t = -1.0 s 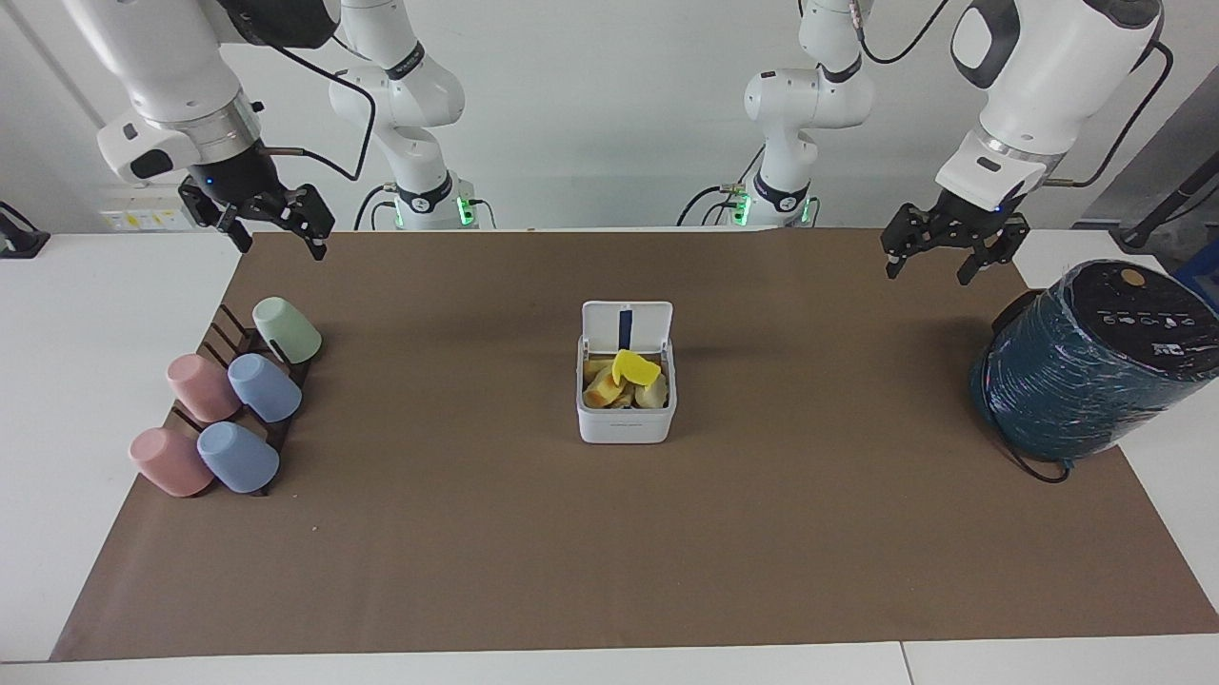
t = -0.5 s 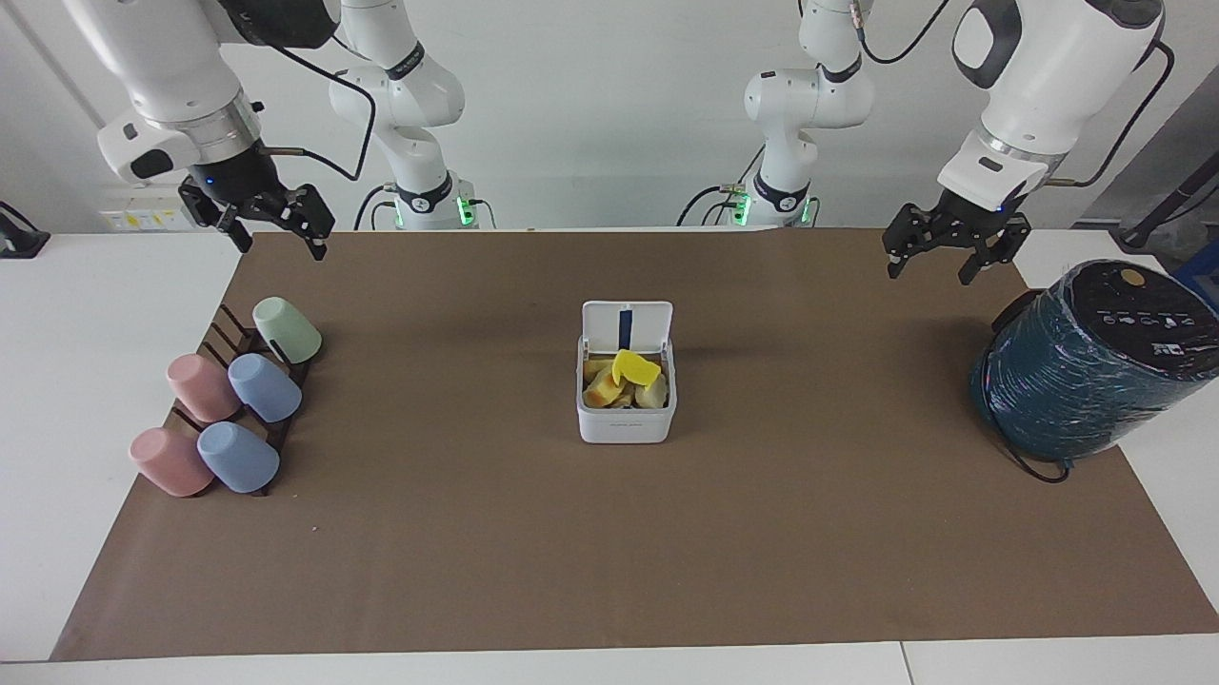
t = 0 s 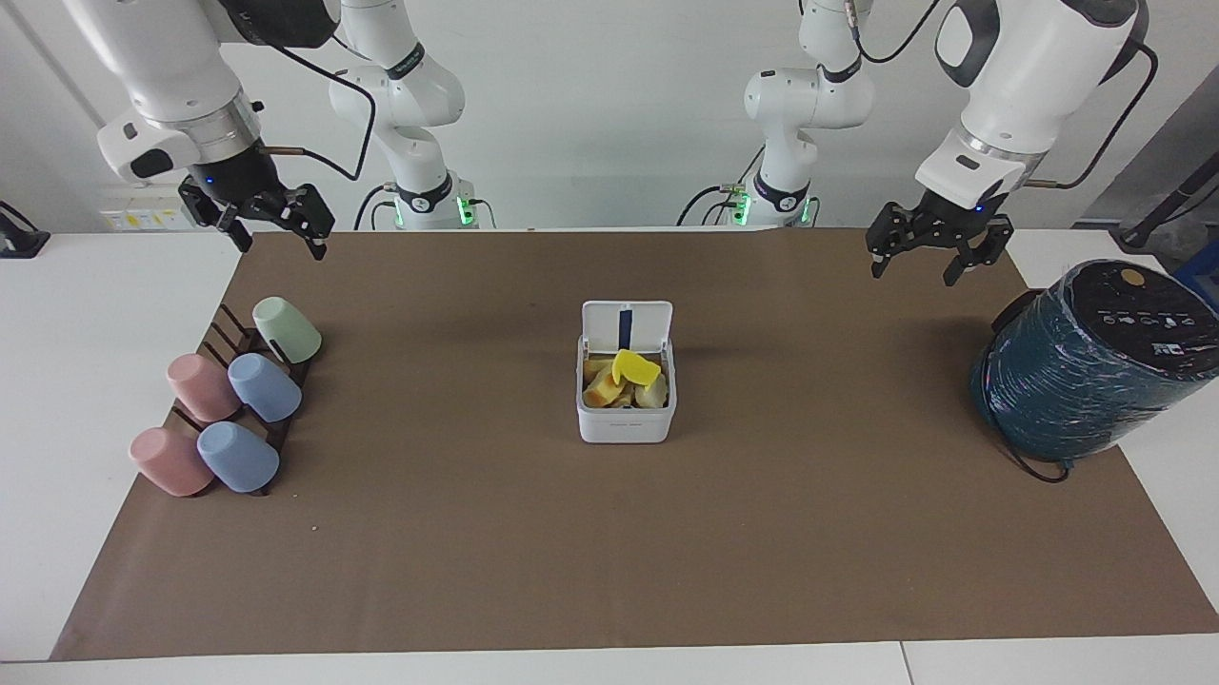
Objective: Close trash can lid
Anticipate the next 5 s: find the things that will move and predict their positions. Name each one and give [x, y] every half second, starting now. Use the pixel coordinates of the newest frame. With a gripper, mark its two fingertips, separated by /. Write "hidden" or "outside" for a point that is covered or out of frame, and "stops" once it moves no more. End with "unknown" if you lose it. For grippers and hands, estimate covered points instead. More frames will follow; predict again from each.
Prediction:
white trash can lid: [627, 327] [627, 327] [627, 327] [627, 327] [627, 334] [627, 347] [625, 365] stops
robot's left gripper: [878, 273]/[945, 280] [770, 270]/[835, 279] [666, 256]/[724, 265] [636, 276]/[662, 280] [638, 309]/[639, 309] [638, 352]/[639, 352] [636, 380]/[637, 380] [631, 391]/[631, 391] [625, 396]/[626, 396] [619, 391]/[620, 391] [676, 358]/[679, 358]

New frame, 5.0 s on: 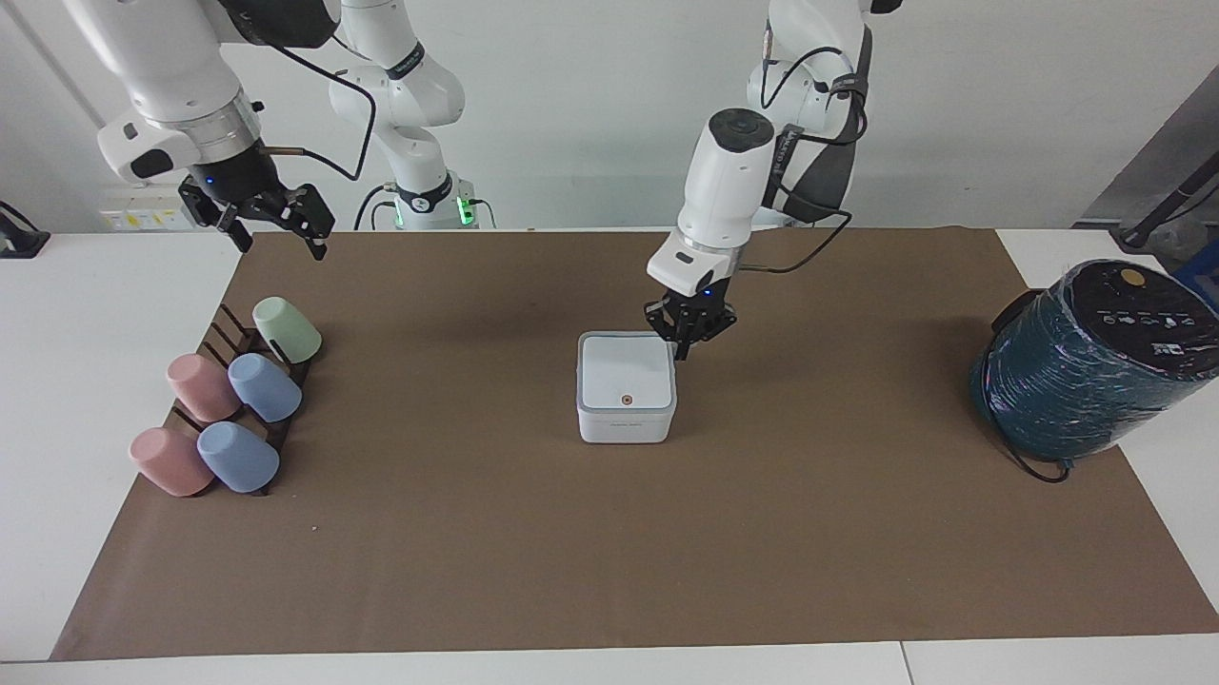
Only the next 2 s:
robot's left gripper: [680, 357]/[683, 357] [783, 347]/[823, 349] [889, 313]/[953, 316] [938, 280]/[1008, 282] [938, 265]/[1006, 267]

